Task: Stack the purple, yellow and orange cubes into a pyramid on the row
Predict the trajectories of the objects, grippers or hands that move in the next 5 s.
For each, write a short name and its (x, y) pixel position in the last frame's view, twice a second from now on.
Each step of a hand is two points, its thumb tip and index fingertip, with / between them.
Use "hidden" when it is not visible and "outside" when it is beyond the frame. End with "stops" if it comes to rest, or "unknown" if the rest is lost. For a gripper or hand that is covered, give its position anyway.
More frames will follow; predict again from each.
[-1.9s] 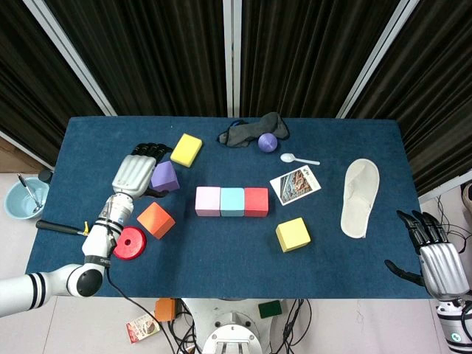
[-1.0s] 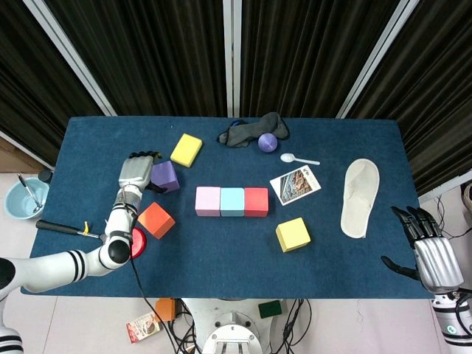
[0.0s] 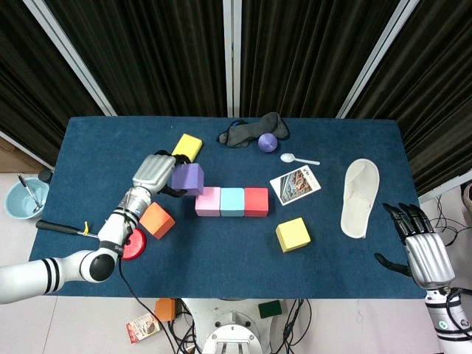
purple cube: (187, 179) (206, 187) (217, 192) stops
left robot hand: (186, 192)/(189, 161) (206, 200)/(209, 169) (217, 205)/(221, 174) (219, 206)/(223, 175) (219, 205)/(223, 174) (221, 205)/(223, 174) (220, 205)/(222, 174) (219, 206)/(222, 174) (219, 207)/(223, 174) (218, 205)/(221, 167) (196, 195)/(193, 151)
right robot hand: (375, 254)/(383, 204) (376, 255)/(385, 205) (377, 256)/(387, 205) (378, 257)/(387, 206) (379, 257)/(388, 206) (380, 257)/(390, 206) (380, 257)/(390, 206) (380, 257)/(390, 206) (380, 257)/(391, 206) (374, 257)/(381, 206) (345, 255)/(337, 208)

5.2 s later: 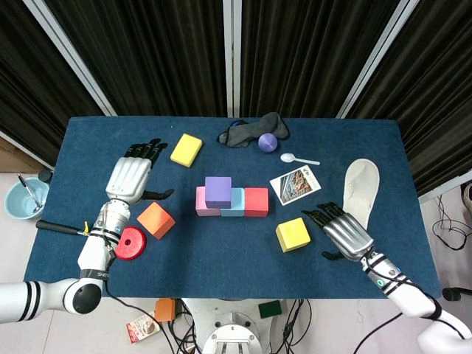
yellow cube: (293, 235) (293, 235) (290, 216) (273, 199) (250, 188) (249, 190) (248, 192) stops
left robot hand: (173, 190)/(167, 145) (166, 201)/(162, 156) (162, 206)/(157, 161) (157, 210)/(151, 165) (152, 213)/(145, 168) stops
right robot hand: (322, 254)/(302, 211) (308, 250)/(286, 214) (298, 231)/(287, 199) (279, 212)/(271, 180) (254, 200)/(247, 167) (253, 202)/(246, 170) (251, 204)/(244, 172) (250, 204)/(243, 173) (250, 204)/(242, 173) (250, 206)/(241, 173) (255, 207)/(245, 167)

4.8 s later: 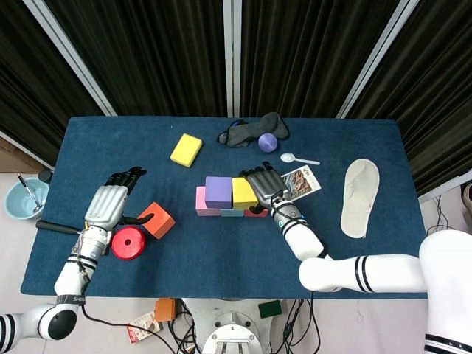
left robot hand: (153, 214)/(147, 171) (151, 214)/(144, 171) (150, 213)/(144, 170) (150, 214)/(142, 171) (150, 215)/(143, 173) (150, 215)/(144, 173) (150, 216)/(145, 174) (145, 224)/(148, 182) (141, 231)/(151, 190) (140, 234)/(156, 195) (144, 234)/(164, 200)
right robot hand: (250, 209)/(240, 173) (261, 206)/(250, 160) (271, 197)/(264, 152) (260, 199)/(248, 156) (260, 199)/(250, 156) (263, 188)/(254, 145) (257, 187)/(244, 145) (284, 189)/(273, 143) (315, 198)/(309, 147) (338, 213)/(335, 162) (342, 217)/(344, 166)

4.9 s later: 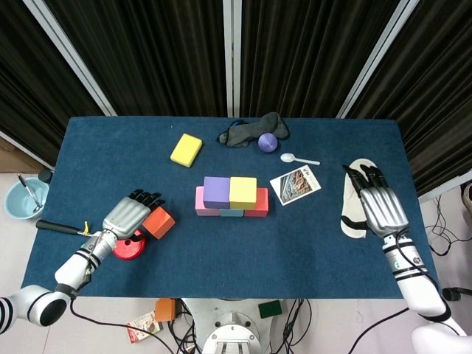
orange cube: (156, 220) (152, 212) (156, 194) (183, 175) (218, 172) (224, 179) (223, 181) (223, 181) (222, 179) (222, 176) (225, 177)
left robot hand: (145, 235)/(165, 201) (142, 227)/(157, 194) (149, 210)/(158, 176) (179, 192)/(184, 156) (216, 189)/(218, 151) (223, 194)/(226, 154) (220, 197)/(230, 152) (217, 198)/(233, 154) (218, 193)/(231, 155) (222, 189)/(226, 154) (227, 192)/(228, 155)
right robot hand: (341, 217)/(342, 166) (346, 216)/(350, 166) (359, 216)/(368, 164) (379, 226)/(393, 175) (387, 232)/(404, 183) (386, 233)/(403, 184) (390, 232)/(408, 184) (391, 232)/(410, 184) (391, 231)/(411, 182) (389, 229)/(408, 181) (386, 230)/(404, 182)

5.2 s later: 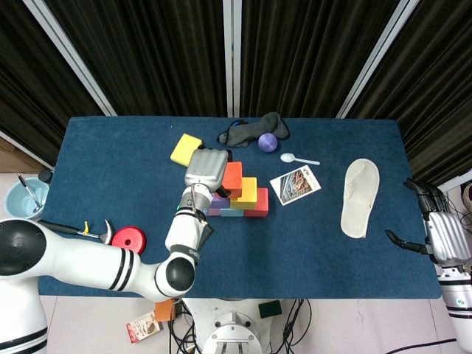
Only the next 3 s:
left robot hand: (229, 194)/(231, 156) (228, 196)/(230, 157) (231, 197)/(233, 158) (231, 197)/(234, 159) (228, 199)/(234, 156) (226, 195)/(232, 143) (173, 187)/(175, 136)

